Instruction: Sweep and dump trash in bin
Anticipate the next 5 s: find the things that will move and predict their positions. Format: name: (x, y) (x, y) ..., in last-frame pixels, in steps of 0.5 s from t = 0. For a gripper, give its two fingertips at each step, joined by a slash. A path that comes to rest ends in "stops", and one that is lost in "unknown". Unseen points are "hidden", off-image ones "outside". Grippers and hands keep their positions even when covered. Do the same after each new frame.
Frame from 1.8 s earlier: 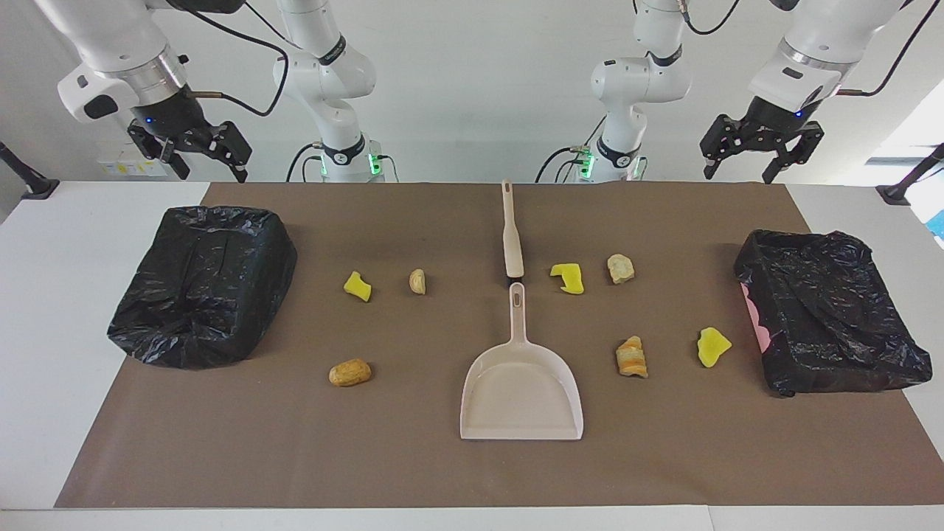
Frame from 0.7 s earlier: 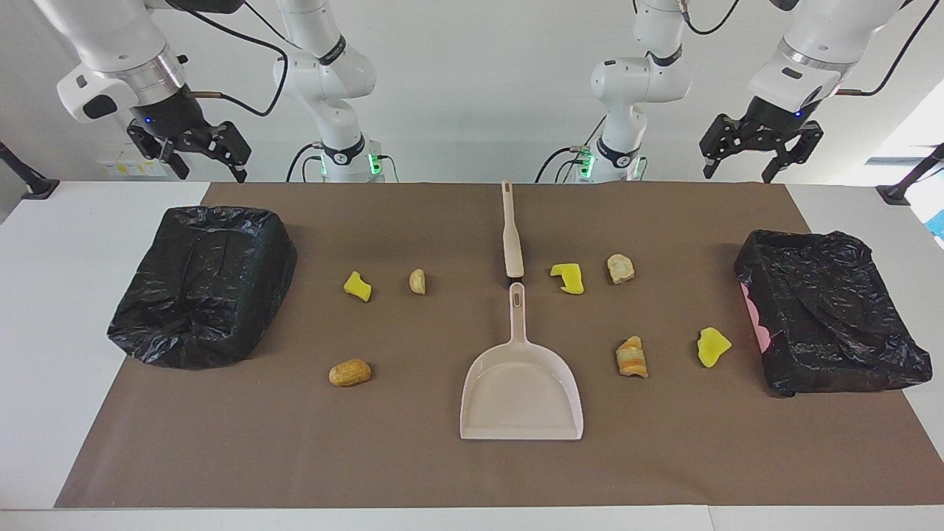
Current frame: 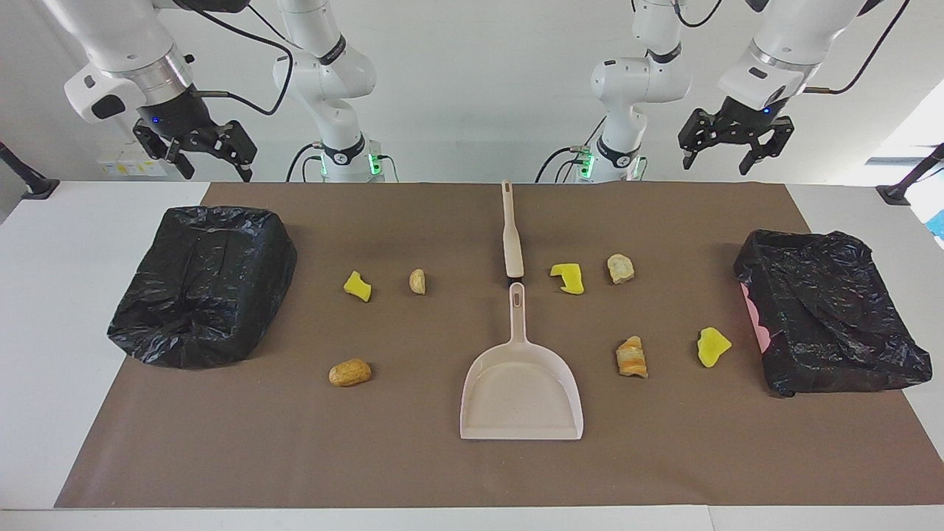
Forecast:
beige dustpan: (521, 382) (521, 382) (521, 382) (521, 382) (521, 382) (521, 382) (520, 383) (511, 388) (492, 395) (500, 374) (505, 342)
beige hand brush: (512, 236) (512, 236) (512, 236) (512, 236) (512, 236) (512, 236) hidden hidden (624, 271) (707, 317) (742, 340)
robot's left gripper: (688, 166)/(741, 170) (622, 170)/(670, 174) (555, 176)/(597, 180) (510, 184)/(548, 188) (492, 197)/(524, 201) (494, 205)/(515, 207) (504, 205)/(514, 206) (536, 203)/(547, 203) (608, 229)/(620, 228) (692, 271)/(705, 270) (720, 290)/(733, 289)
robot's right gripper: (192, 175)/(246, 178) (217, 192)/(271, 193) (310, 274)/(361, 274) (410, 313)/(455, 315) (466, 312)/(509, 317) (488, 307)/(530, 311) (495, 314)/(529, 316) (500, 324)/(515, 324) (483, 326)/(499, 326) (470, 312)/(485, 308) (451, 292)/(463, 283)

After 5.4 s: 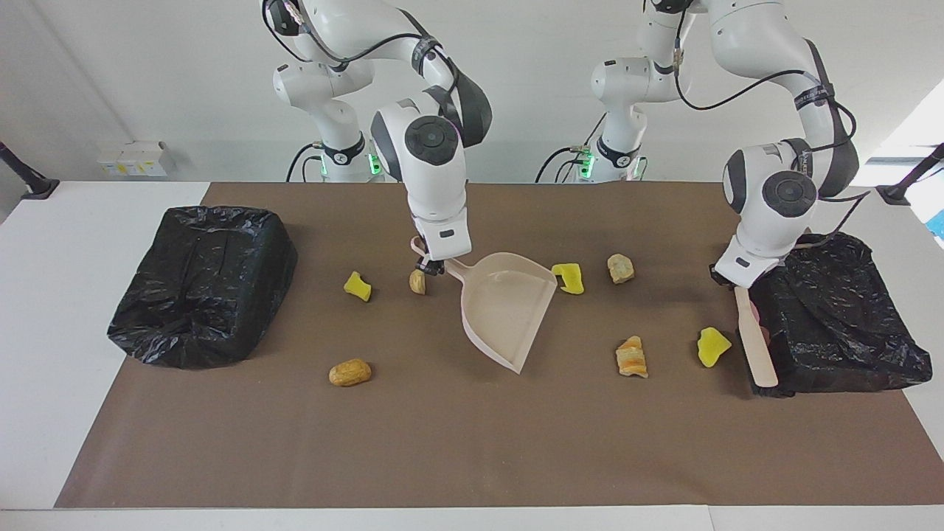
beige dustpan: (500, 304) (466, 276) (468, 273) (468, 276) (468, 276) (468, 276) (469, 277) (469, 277) (469, 277) (472, 277) (478, 274)
beige hand brush: (754, 335) (724, 335) (677, 334) (633, 324) (585, 302) (540, 280) (523, 260) (541, 243) (623, 246) (645, 242) (611, 242)
yellow sponge chunk: (712, 347) (697, 347) (651, 346) (609, 335) (563, 309) (515, 286) (488, 276) (487, 273) (487, 273) (489, 272) (495, 270)
striped croissant piece: (631, 357) (631, 357) (627, 358) (593, 357) (547, 332) (500, 310) (471, 299) (468, 295) (468, 295) (470, 294) (477, 290)
robot's left gripper: (732, 288)/(745, 286) (714, 287)/(727, 287) (677, 289)/(690, 291) (641, 282)/(653, 286) (597, 265)/(607, 270) (562, 246)/(572, 251) (524, 228)/(534, 232) (540, 200)/(551, 202) (605, 204)/(616, 200) (617, 203)/(627, 199) (579, 210)/(588, 206)
robot's right gripper: (439, 272)/(447, 261) (400, 260)/(405, 247) (416, 265)/(418, 253) (415, 268)/(418, 255) (416, 268)/(418, 256) (415, 269)/(418, 256) (415, 272)/(417, 259) (415, 272)/(417, 259) (415, 271)/(418, 259) (416, 271)/(418, 259) (424, 269)/(426, 257)

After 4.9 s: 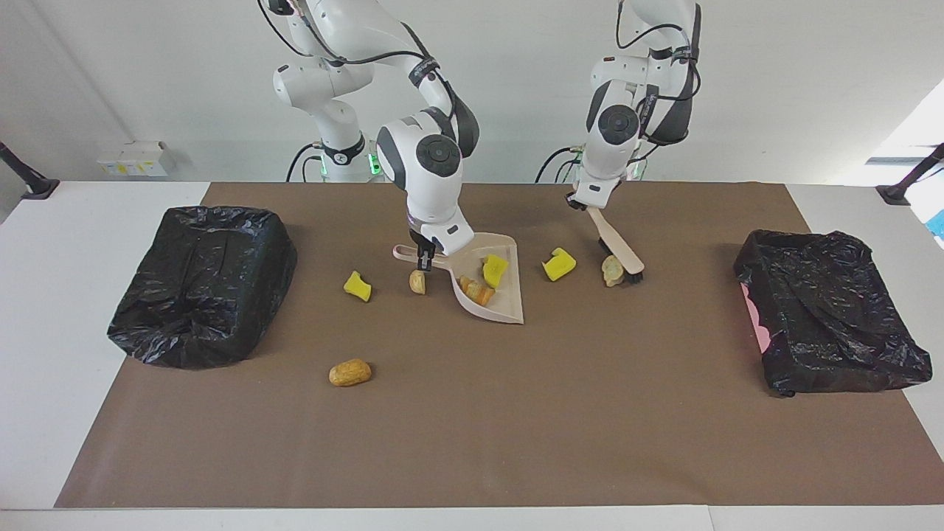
beige dustpan: (478, 274) (483, 273) (484, 273) (484, 273) (481, 275) (466, 280) (432, 279) (352, 269) (253, 246) (169, 224) (138, 218)
beige hand brush: (614, 242) (582, 247) (545, 247) (510, 241) (517, 239) (532, 236) (531, 223) (518, 208) (513, 205) stops
yellow sponge chunk: (494, 270) (500, 268) (495, 268) (478, 265) (475, 267) (461, 272) (428, 271) (351, 260) (254, 237) (175, 216) (158, 216)
striped croissant piece: (476, 291) (481, 289) (482, 289) (482, 289) (478, 292) (462, 298) (430, 299) (350, 291) (248, 265) (165, 242) (158, 247)
L-shaped yellow sponge piece: (559, 264) (553, 264) (524, 263) (499, 260) (499, 261) (494, 263) (465, 258) (391, 244) (296, 221) (217, 205) (194, 208)
pale bread chunk: (612, 270) (580, 278) (544, 284) (519, 283) (515, 286) (501, 291) (472, 287) (395, 275) (296, 252) (216, 236) (198, 240)
robot's left gripper: (584, 208)/(593, 204) (556, 213)/(566, 211) (525, 213)/(535, 213) (496, 203)/(506, 205) (509, 196)/(520, 197) (514, 198)/(525, 198) (512, 189)/(521, 188) (504, 179)/(513, 177) (498, 174)/(508, 173) (497, 175)/(511, 174) (486, 192)/(521, 194)
robot's right gripper: (424, 269)/(426, 257) (431, 267)/(433, 255) (431, 267)/(433, 255) (431, 267)/(433, 255) (426, 270)/(428, 258) (411, 274)/(414, 261) (376, 276)/(379, 263) (287, 274)/(290, 260) (180, 241)/(185, 228) (83, 210)/(89, 197) (62, 207)/(68, 194)

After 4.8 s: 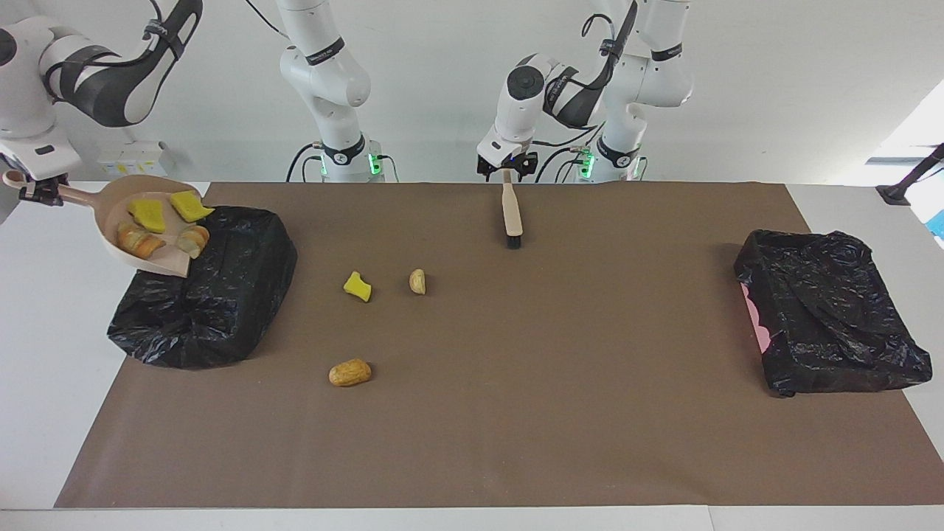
beige dustpan: (137, 221) (138, 214) (126, 203) (115, 192) (151, 199) (225, 219) (316, 252) (403, 288) (454, 321) (493, 334) (523, 335)
yellow sponge chunk: (147, 214) (174, 219) (179, 226) (176, 239) stops
striped croissant piece: (139, 240) (185, 257) (201, 267) stops
L-shaped yellow sponge piece: (190, 205) (199, 212) (197, 218) (196, 222) hidden (196, 224) stops
pale bread chunk: (192, 239) (208, 241) stops
robot's left gripper: (487, 180)/(516, 181) (504, 219)/(544, 221) (593, 220)/(640, 227) (692, 191)/(748, 198) (703, 182)/(759, 189) (703, 181)/(760, 188) (707, 178)/(763, 184) stops
robot's right gripper: (55, 203)/(61, 189) (73, 194)/(80, 180) (43, 166)/(52, 153) (31, 150)/(40, 137) (58, 160)/(67, 146) (149, 188)/(157, 175) (242, 220)/(250, 208) (343, 241)/(355, 231) (424, 260)/(439, 256) (487, 276)/(502, 276) (500, 281)/(528, 279)

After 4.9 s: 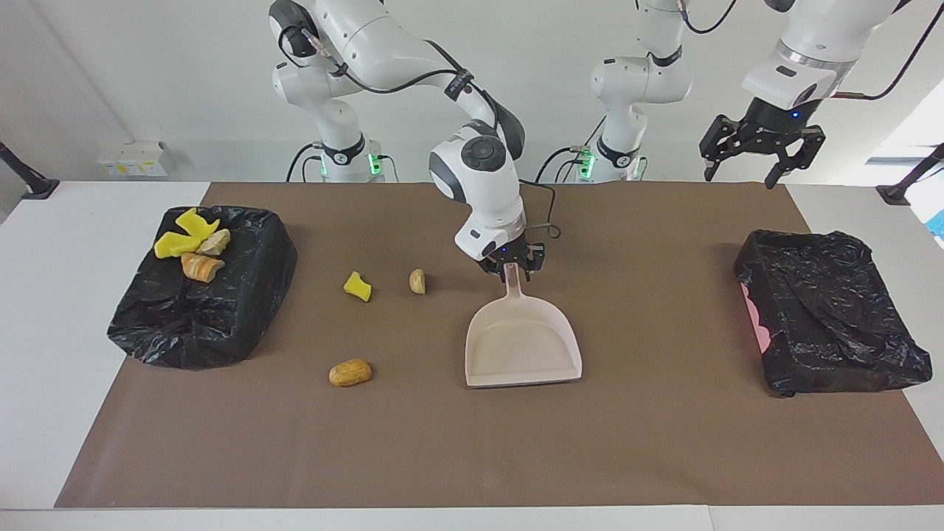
beige dustpan: (522, 335) (524, 336) (524, 336) (524, 336) (524, 336) (524, 336) (524, 336) (523, 336) (527, 334) (535, 329) (528, 312)
beige hand brush: hidden (510, 204) (510, 204) (510, 204) (510, 204) (510, 204) (510, 204) (510, 204) (510, 204) (507, 205) (478, 210)
robot's left gripper: (711, 177)/(767, 184) (711, 177)/(767, 184) (709, 176)/(765, 183) (665, 188)/(720, 195) (554, 236)/(599, 239) (498, 272)/(538, 271) (494, 274)/(532, 274) (507, 277)/(520, 277) (515, 277)/(528, 278) (563, 263)/(576, 269) (579, 261)/(589, 270)
robot's right gripper: (506, 281)/(527, 279) (467, 251)/(509, 252) (472, 199)/(512, 198) (474, 178)/(511, 177) (489, 181)/(523, 179) (491, 187)/(519, 186) (489, 179)/(513, 179) (494, 180)/(510, 179) (499, 179)/(511, 178) (500, 179)/(510, 178) (479, 168)/(489, 169)

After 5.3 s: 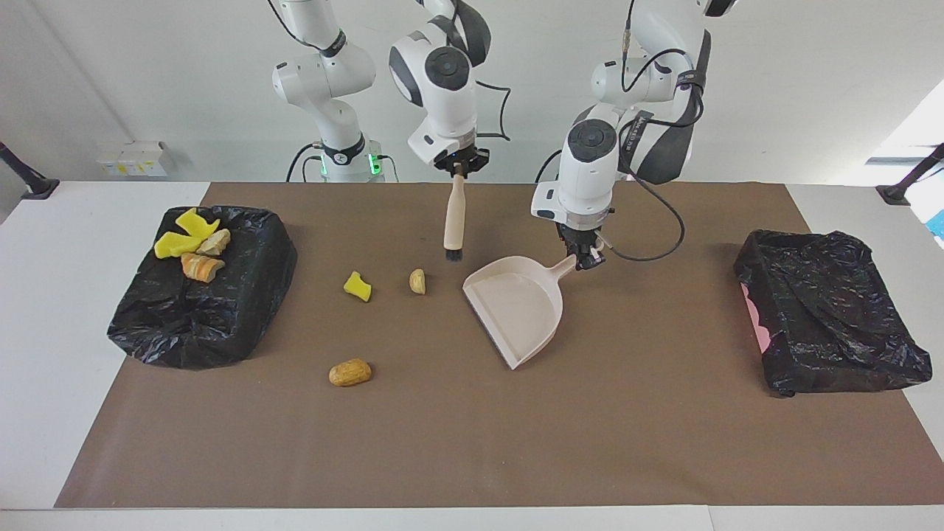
beige dustpan: (521, 304) (504, 297) (496, 289) stops
beige hand brush: (456, 214) (378, 259) (336, 305) (323, 342) (355, 352) (406, 331) (454, 299) (435, 291) (364, 283) (326, 269) (325, 264)
oval brown bread roll: (350, 373) (350, 373) (350, 373) (356, 371) (383, 362) (438, 337) (502, 296) (513, 282) stops
small croissant end: (417, 280) (417, 280) (417, 280) (417, 280) (417, 280) (421, 279) (436, 275) stops
robot's left gripper: (572, 258)/(580, 268) (557, 257)/(564, 267) (549, 253)/(554, 263) stops
robot's right gripper: (453, 176)/(464, 177) (381, 215)/(392, 216) (323, 257)/(335, 257) (300, 306)/(313, 304) (336, 308)/(348, 305) (381, 291)/(392, 287) (415, 269)/(423, 262) (407, 264)/(416, 256) (341, 245)/(352, 242) (317, 230)/(328, 228) (328, 230)/(339, 229)

